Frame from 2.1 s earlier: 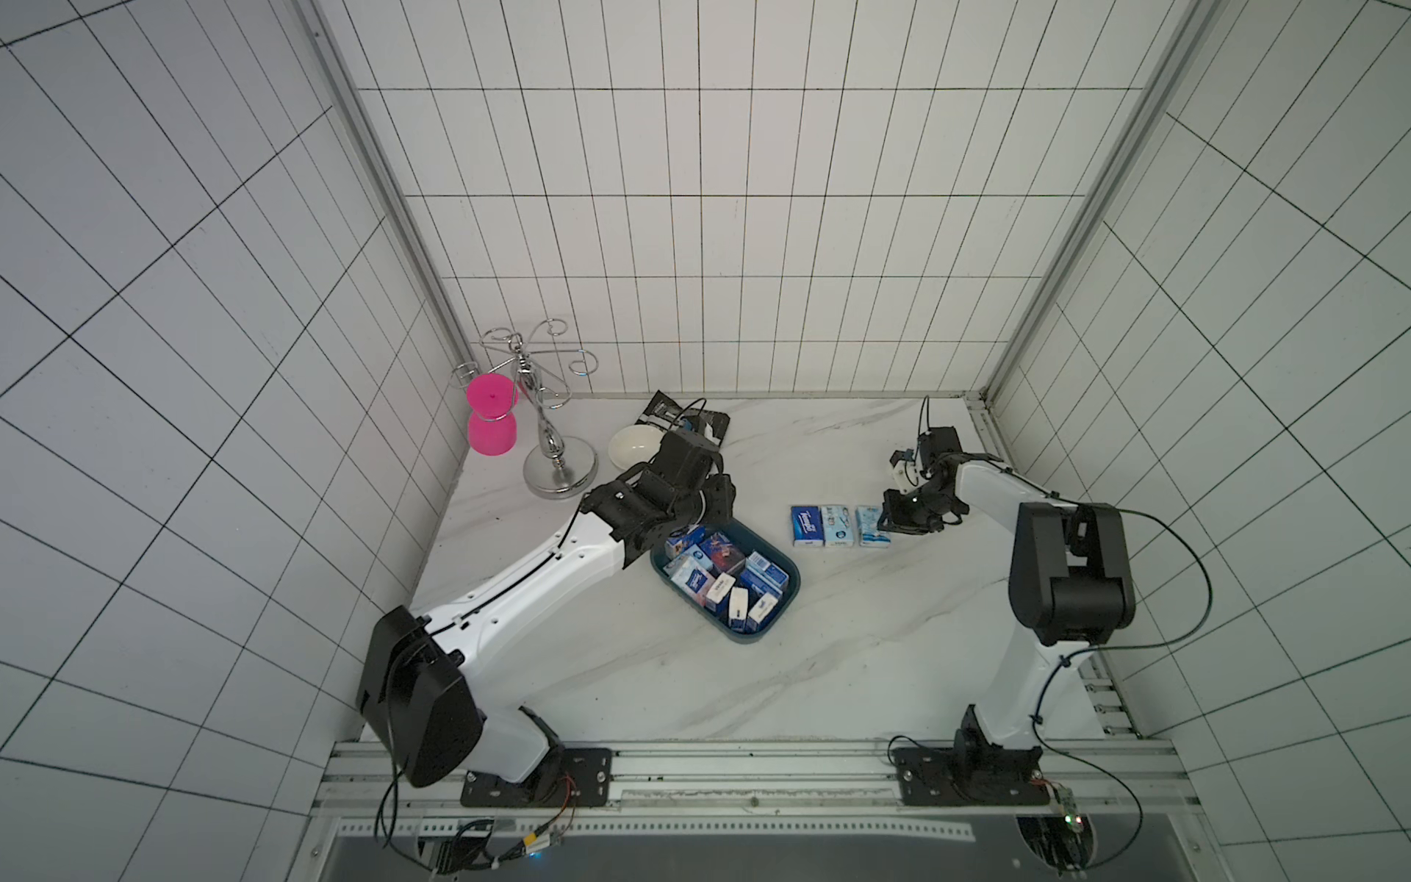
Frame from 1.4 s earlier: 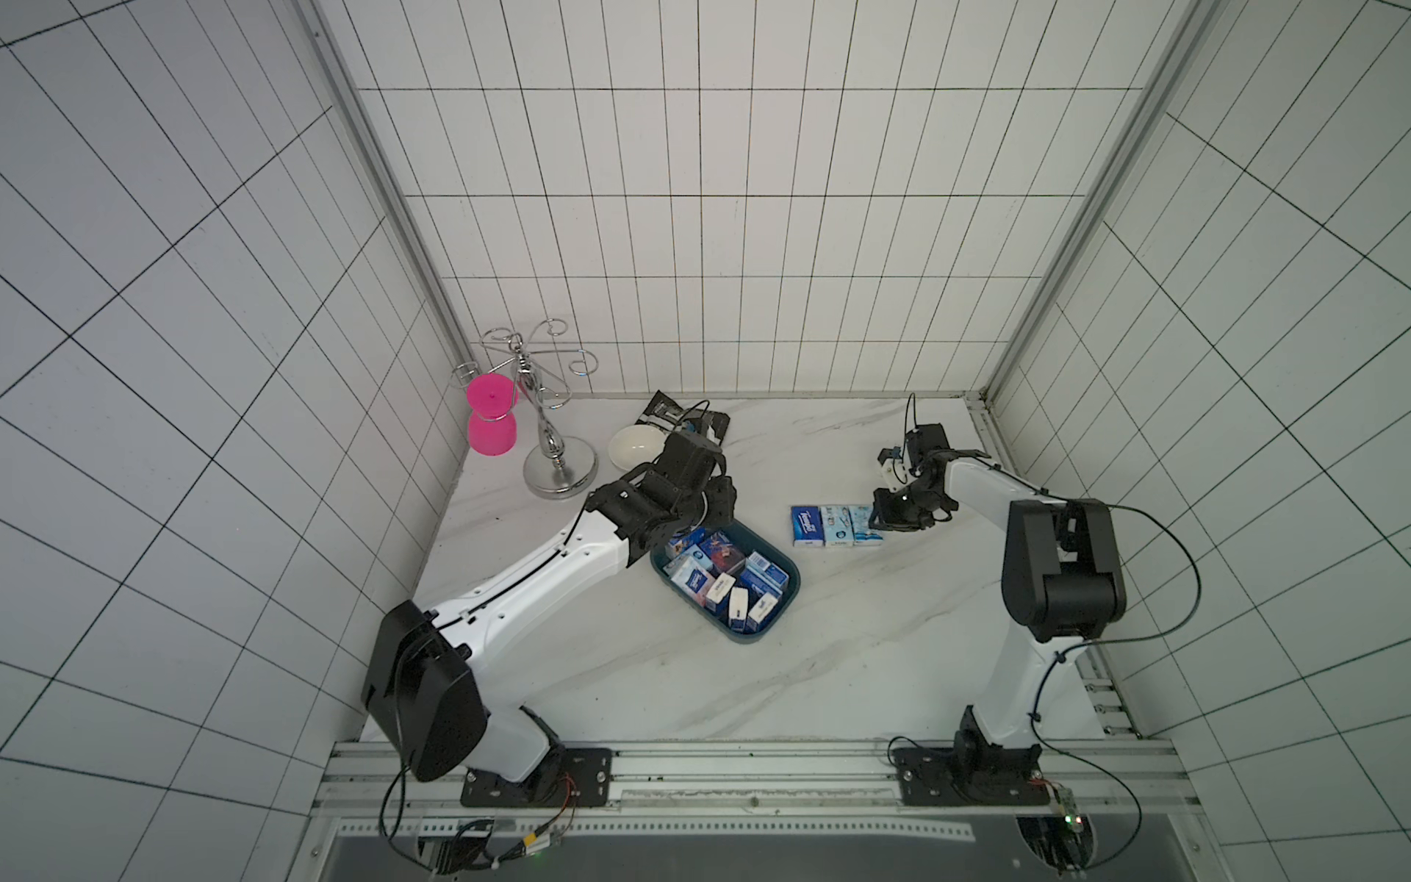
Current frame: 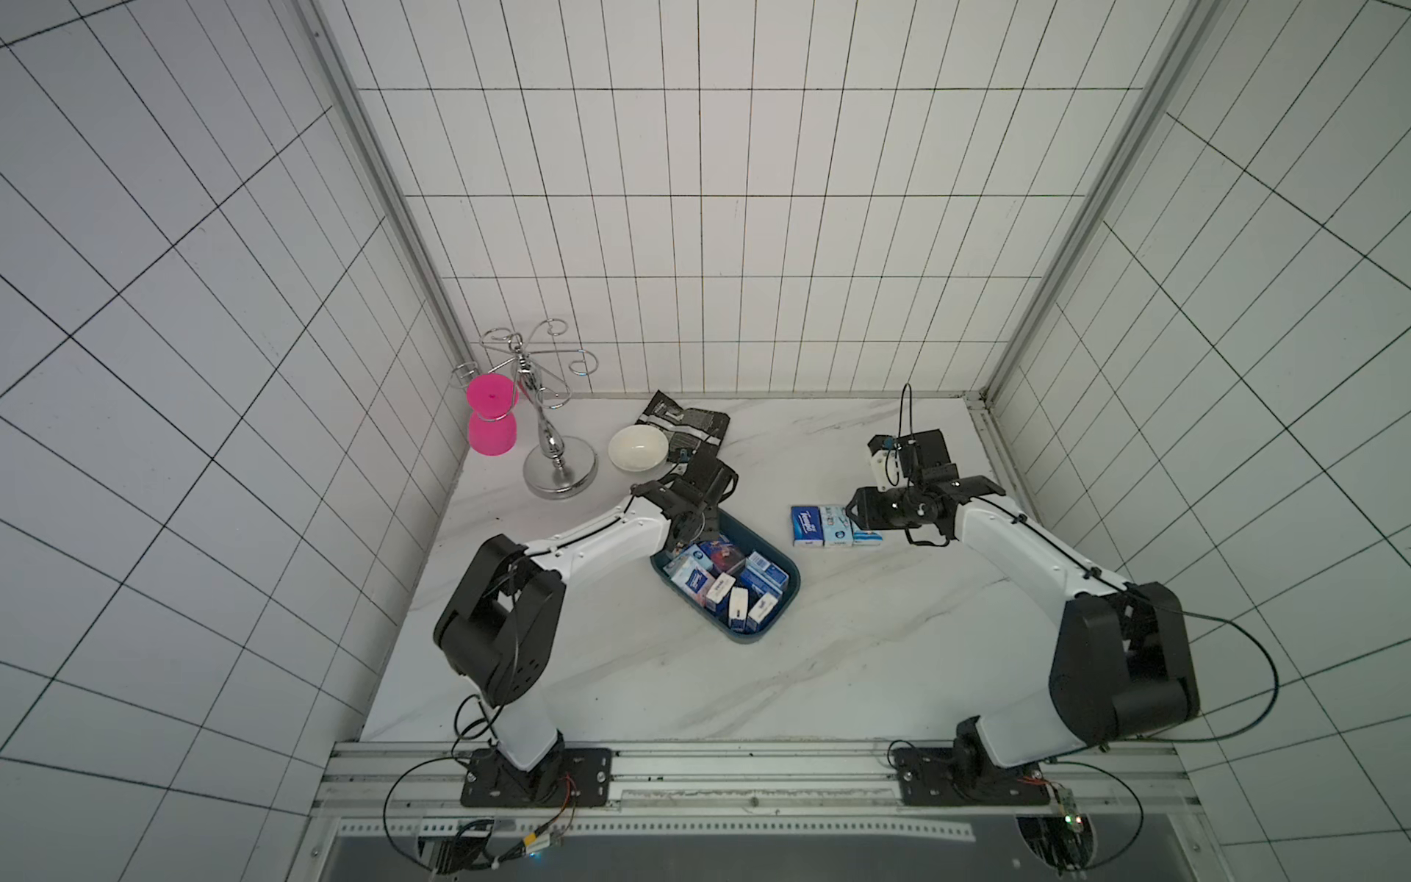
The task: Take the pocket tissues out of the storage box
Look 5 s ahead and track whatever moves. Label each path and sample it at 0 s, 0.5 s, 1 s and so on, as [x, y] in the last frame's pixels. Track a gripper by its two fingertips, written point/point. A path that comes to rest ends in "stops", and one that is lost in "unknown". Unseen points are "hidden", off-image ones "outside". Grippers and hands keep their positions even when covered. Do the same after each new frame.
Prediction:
blue tissue pack with orange mark: [690, 538] hidden hidden hidden [692, 507] [692, 520] [694, 529] [696, 532] stops
robot's left gripper: [678, 521]/[702, 520] [680, 522]/[703, 525] [682, 525]/[698, 528] [687, 526]/[692, 527] [689, 493]/[692, 493] [711, 469]/[713, 469] [664, 482]/[684, 477] [645, 497]/[666, 490] [665, 532]/[686, 523] [671, 546]/[690, 528] [679, 554]/[695, 534]
robot's right gripper: [846, 511]/[864, 511] [846, 510]/[864, 510] [846, 515]/[864, 515] [847, 512]/[866, 511] [832, 515]/[849, 513] [788, 510]/[801, 504] [756, 546]/[770, 537] [725, 543]/[742, 534] [738, 518]/[758, 510] [757, 518]/[778, 510] [767, 512]/[788, 505]

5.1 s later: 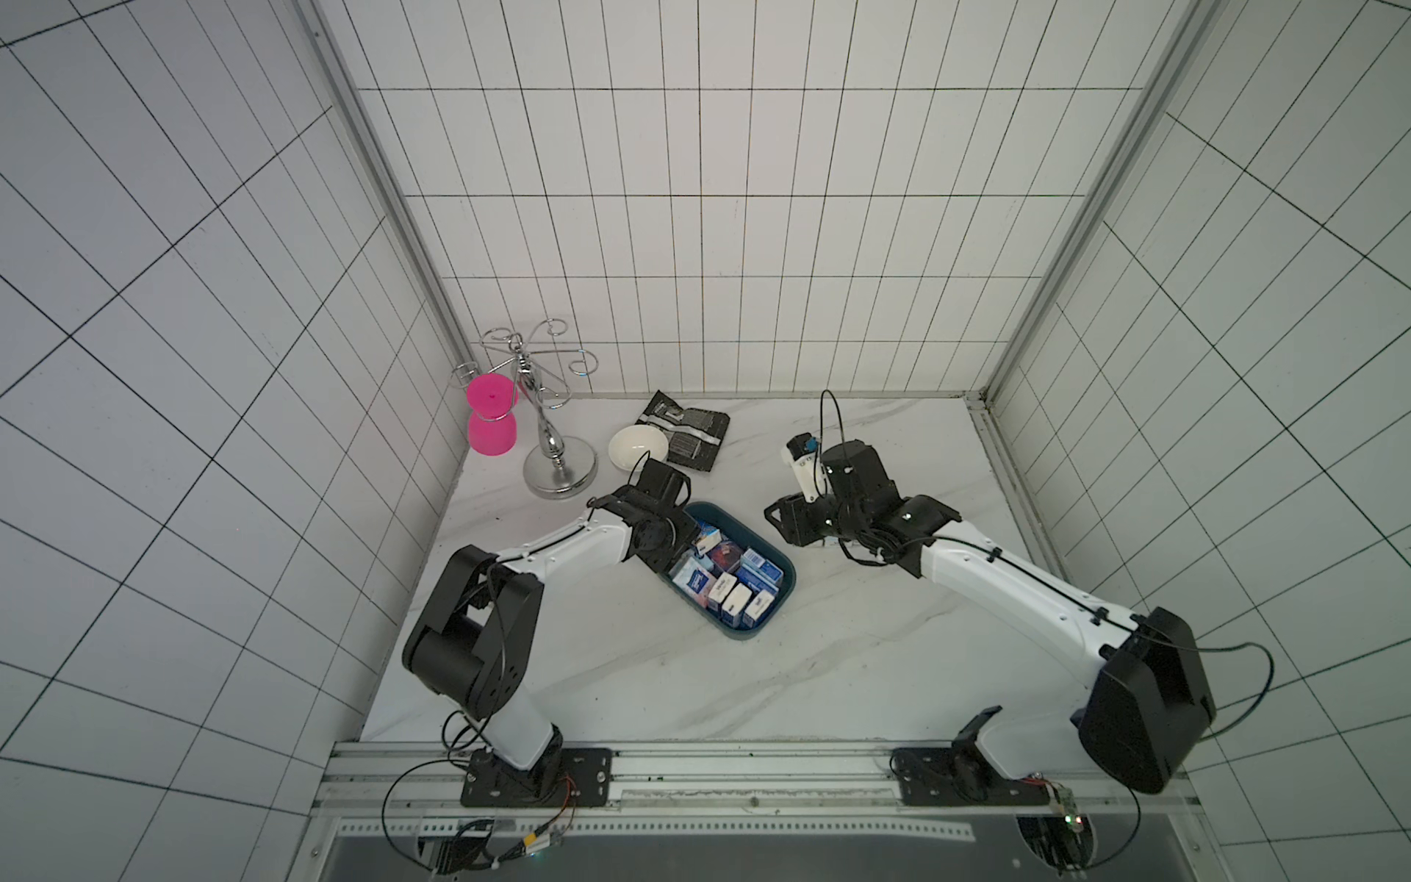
blue tissue pack with orange mark: [703, 538] [705, 540] [707, 535] [706, 534] [705, 537] [708, 537] [712, 534] [730, 530] [815, 565] [830, 590] [828, 595]
robot's left gripper: [679, 554]/[694, 534] [688, 544]/[695, 534] [693, 536]/[693, 535] [692, 520]/[692, 520] [682, 544]/[700, 526] [688, 549]/[705, 528] [701, 536]/[704, 532] [696, 522]/[700, 518] [808, 562]/[813, 561] [835, 581]/[842, 581] [810, 574]/[828, 572]
robot's right gripper: [767, 513]/[788, 505] [766, 517]/[787, 509] [765, 518]/[786, 510] [768, 518]/[790, 511] [772, 517]/[794, 510] [770, 520]/[792, 512] [770, 521]/[792, 513] [786, 510]/[809, 505] [891, 491]/[916, 499] [893, 508]/[918, 516] [878, 543]/[902, 551]

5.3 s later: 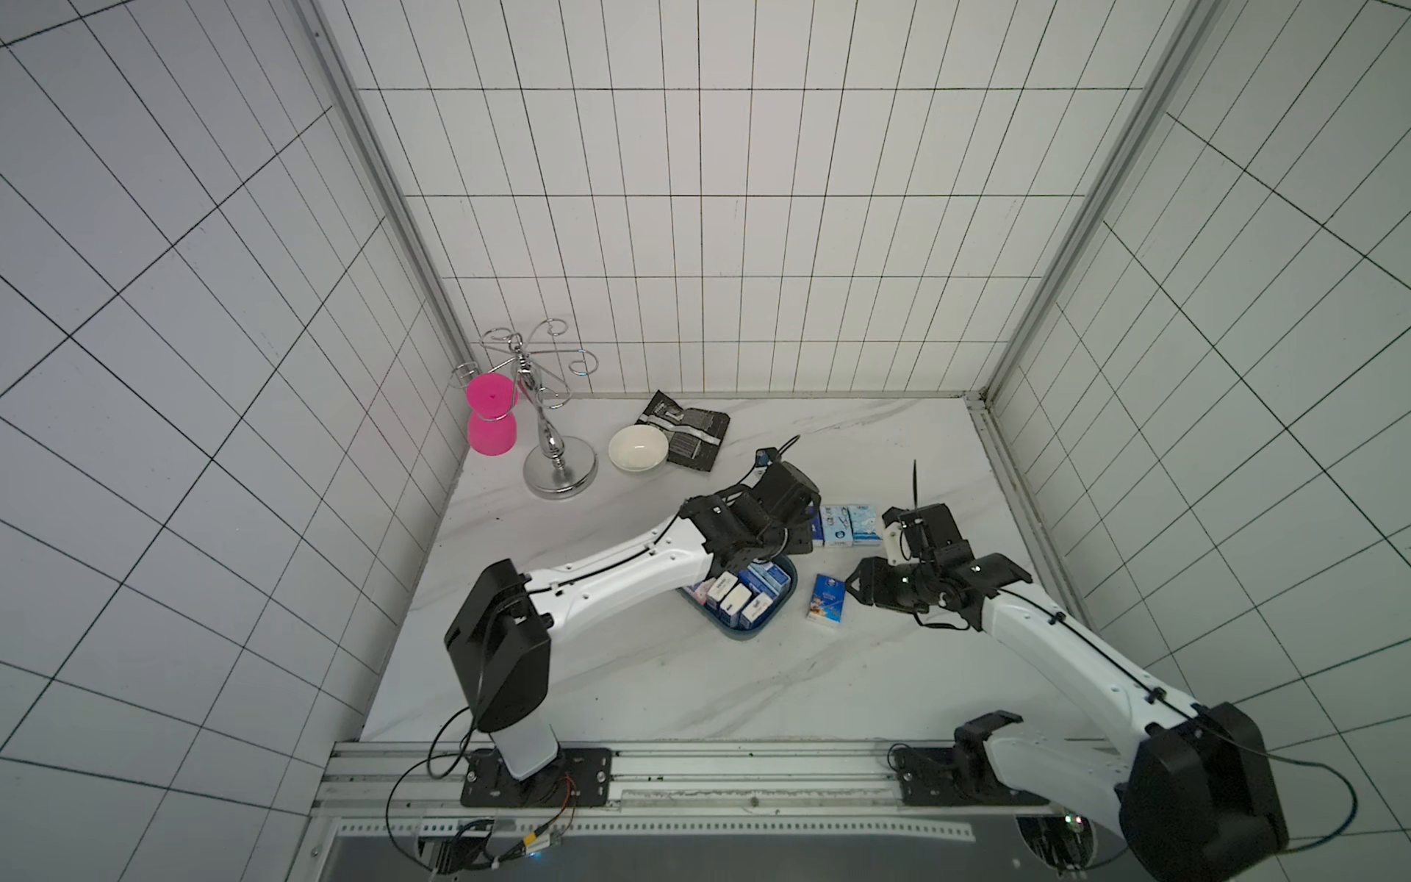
blue tissue pack with orange mark: [827, 598] [824, 596] [821, 594] [813, 581] [813, 571] stops
robot's left gripper: [784, 528]/[804, 527] [709, 512]/[730, 509] [699, 508]/[720, 504] [692, 513]/[713, 509] [689, 514]/[709, 510] [686, 515]/[706, 511] [683, 515]/[703, 511] [684, 515]/[704, 511] [673, 526]/[696, 522] [690, 561]/[716, 555] [686, 570]/[711, 566]
robot's right gripper: [846, 585]/[869, 591] [828, 598]/[850, 606] [825, 595]/[834, 598] [817, 580]/[826, 581] [821, 570]/[830, 572] [818, 564]/[828, 566] [818, 562]/[831, 564] [821, 546]/[837, 546] [789, 557]/[808, 551] [807, 544]/[828, 539] [817, 545]/[838, 541]

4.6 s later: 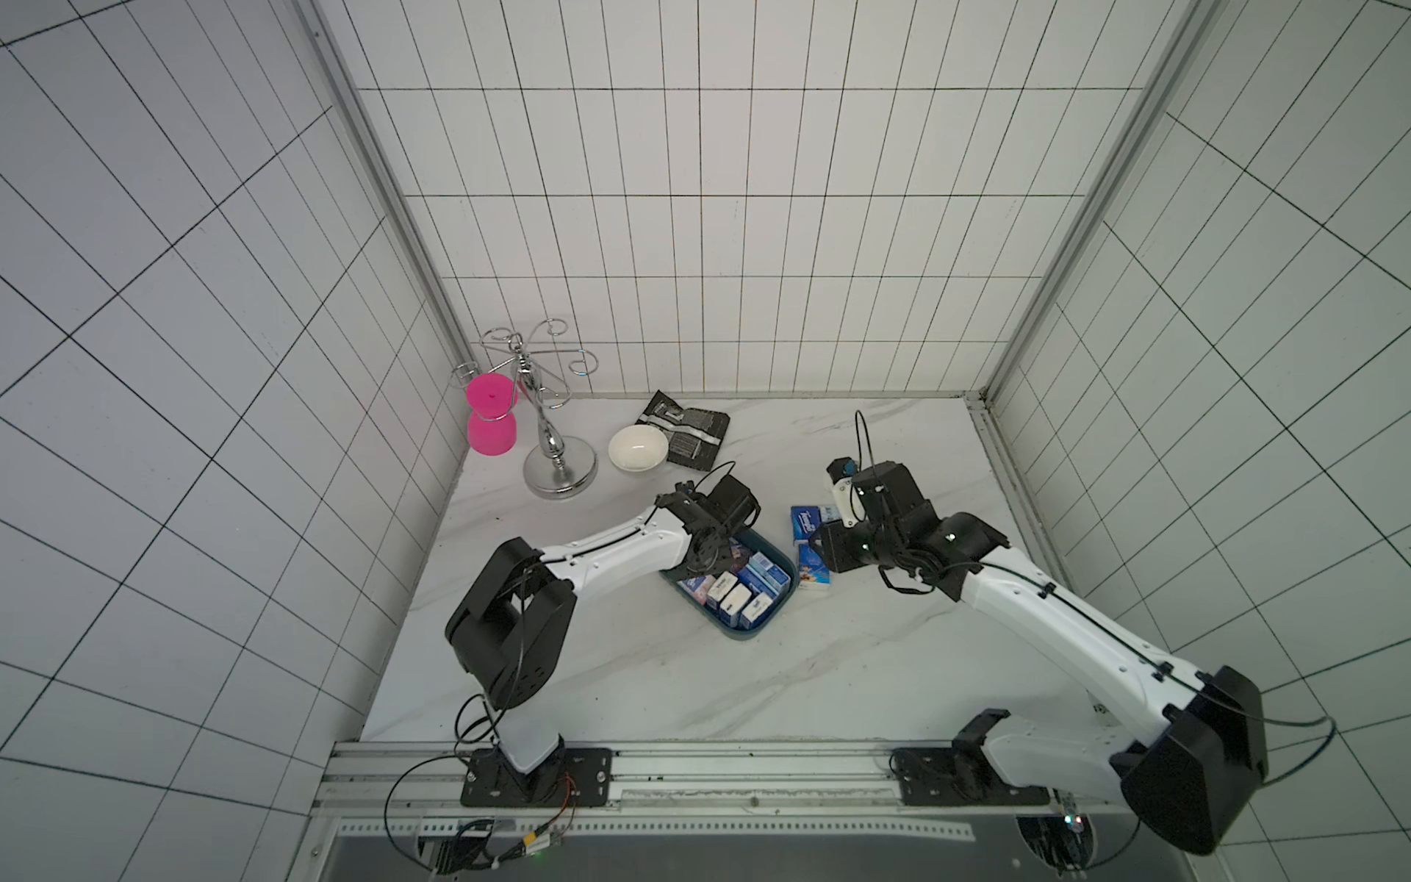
pink tissue pack with blue logo: [692, 580] [698, 583] [703, 583] [709, 576] [738, 563] [806, 562] [855, 574] stops
robot's left gripper: [686, 564]/[712, 559] [690, 573]/[709, 569] [704, 568]/[709, 567] [706, 551]/[709, 550] [724, 521]/[726, 521] [836, 537]/[838, 538] [870, 548]/[871, 548] [852, 556]/[867, 558] [813, 515]/[835, 516] [712, 529]/[734, 528] [693, 519]/[715, 516]
robot's right gripper: [812, 541]/[832, 536] [816, 545]/[837, 541] [816, 546]/[837, 541] [815, 547]/[835, 542] [839, 524]/[860, 524] [926, 518]/[949, 528] [951, 519]/[974, 531] [945, 527]/[970, 540] [913, 545]/[936, 555] [871, 587]/[888, 594] [869, 582]/[879, 585]

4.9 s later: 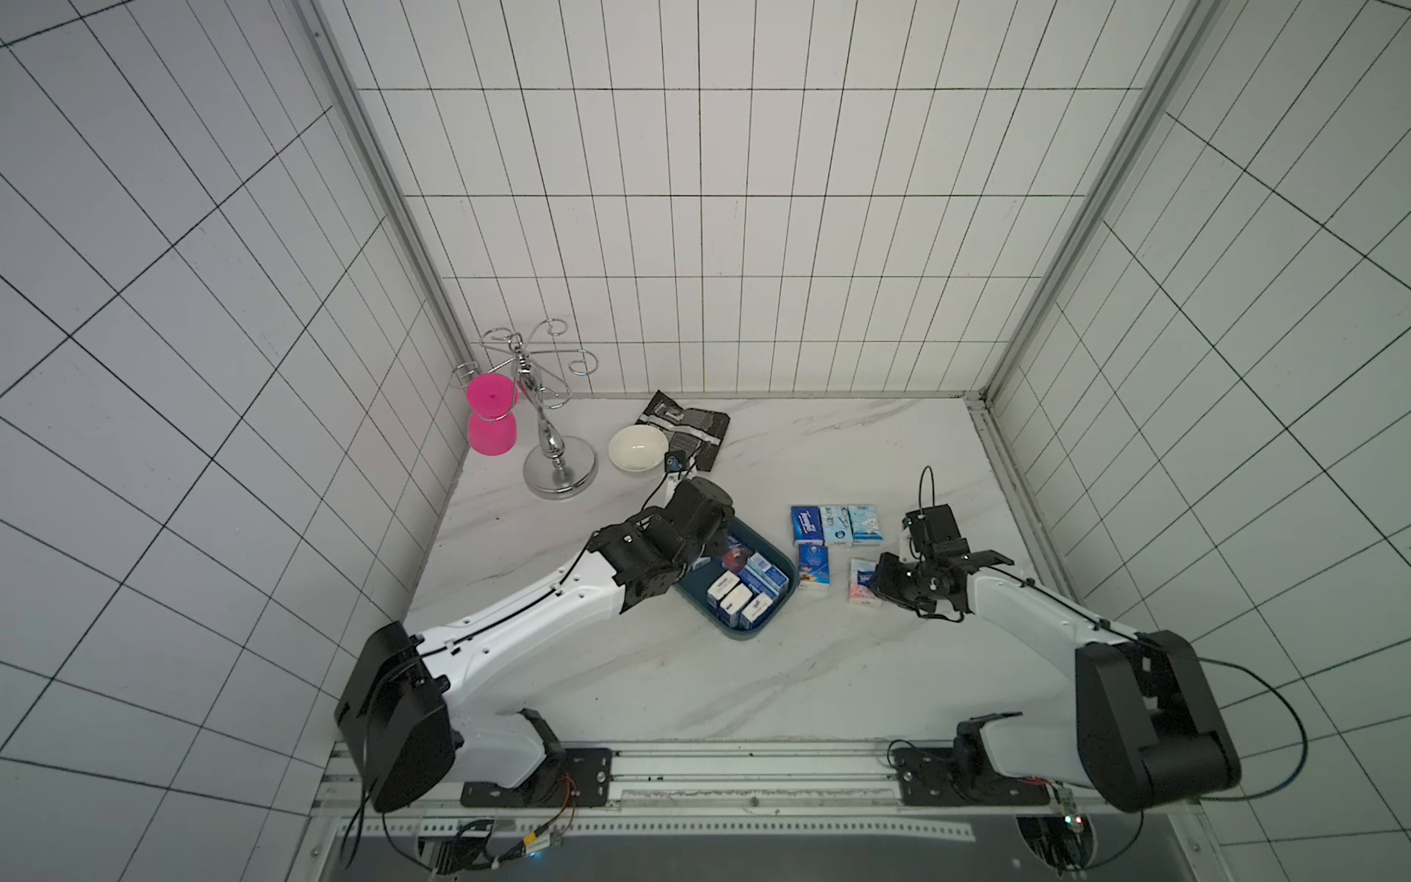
pale teal patterned tissue pack: hidden [688, 558] [688, 558] [688, 558] [688, 558] [688, 558] [691, 555] [697, 549] hidden [862, 544] [874, 558]
robot's left gripper: [693, 518]/[715, 516] [694, 521]/[715, 519] [691, 519]/[712, 516] [683, 514]/[705, 511] [693, 527]/[712, 527] [692, 548]/[711, 548] [704, 546]/[705, 546] [704, 524]/[704, 524] [776, 520]/[776, 520] [826, 535]/[826, 535] [798, 518]/[798, 518]
robot's right gripper: [868, 584]/[880, 589] [862, 575]/[869, 578] [846, 565]/[855, 567] [854, 559]/[869, 561] [850, 546]/[866, 547] [849, 543]/[866, 544] [849, 541]/[866, 542] [849, 545]/[866, 546] [858, 542]/[876, 544] [882, 541]/[901, 545] [884, 565]/[908, 577]

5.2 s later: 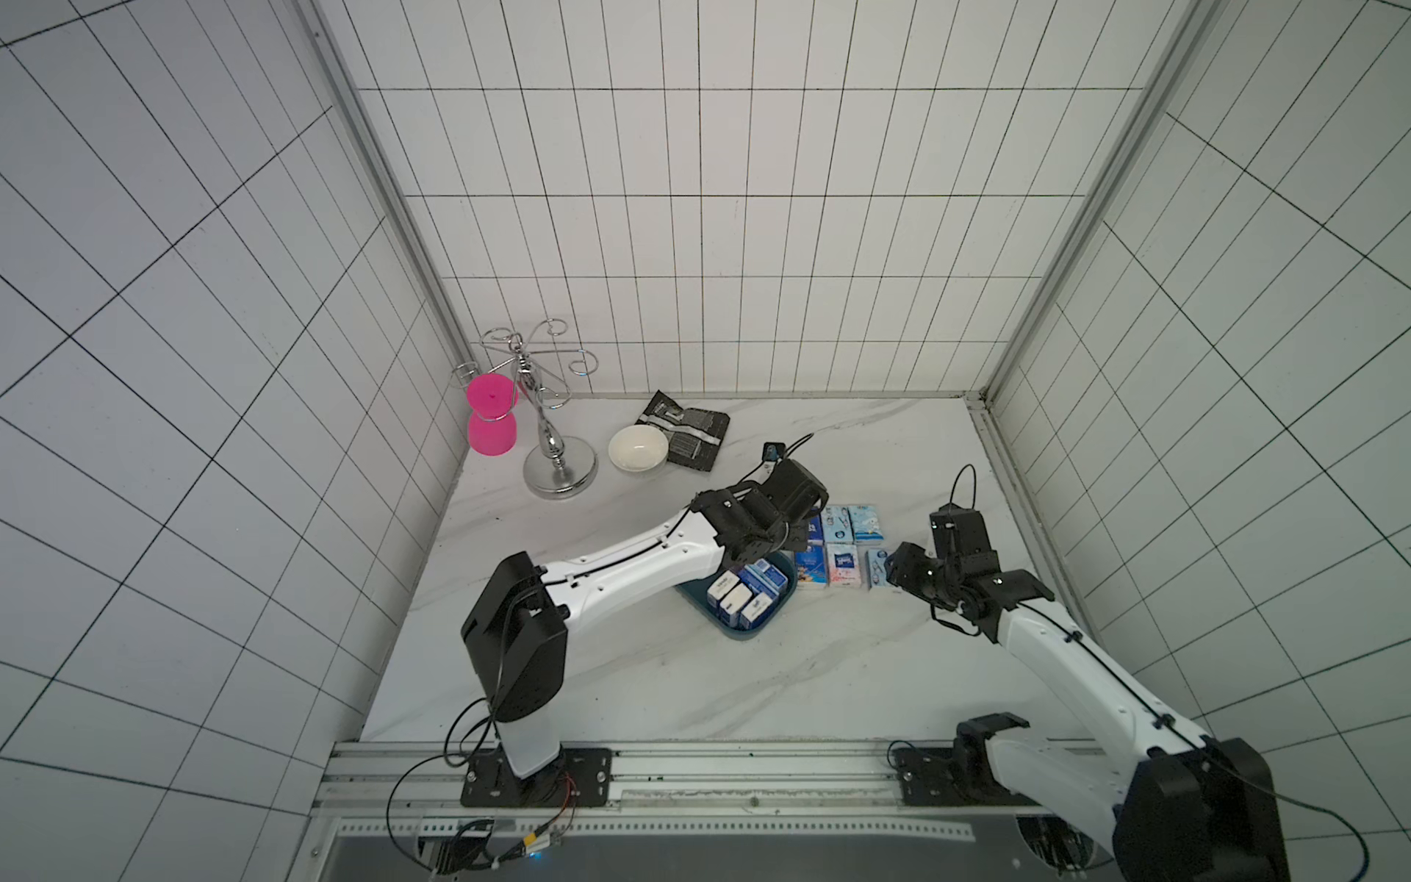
robot's left gripper: [785, 519]/[785, 519] [759, 517]/[759, 517] [697, 527]/[719, 527] [690, 513]/[718, 512] [682, 510]/[711, 508] [688, 530]/[715, 530] [707, 560]/[728, 564] [712, 575]/[731, 579] [718, 572]/[728, 573] [728, 572]/[728, 572] [726, 551]/[726, 551]
robot's right gripper: [888, 562]/[913, 575] [893, 571]/[913, 582] [886, 572]/[903, 580] [880, 566]/[896, 573] [878, 560]/[896, 566] [872, 544]/[893, 549] [871, 546]/[892, 551] [867, 550]/[888, 555] stops

